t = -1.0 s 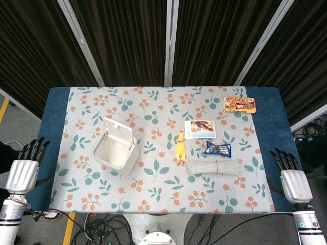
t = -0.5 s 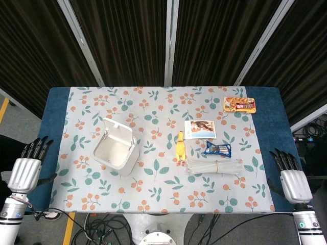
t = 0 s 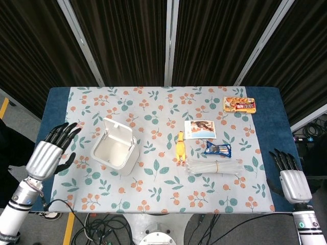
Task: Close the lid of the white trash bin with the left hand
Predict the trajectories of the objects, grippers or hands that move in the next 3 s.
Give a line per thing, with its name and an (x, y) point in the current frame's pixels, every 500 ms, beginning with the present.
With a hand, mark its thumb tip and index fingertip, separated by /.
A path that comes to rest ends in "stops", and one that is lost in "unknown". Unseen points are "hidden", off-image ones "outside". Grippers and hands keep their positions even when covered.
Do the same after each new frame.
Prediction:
white trash bin lid: (119, 131) (119, 131) (119, 133) (118, 140) (116, 147) stops
left hand: (75, 153)/(81, 129) (106, 140)/(121, 121) (111, 141)/(129, 123) (102, 149)/(120, 131) (96, 159)/(113, 141) stops

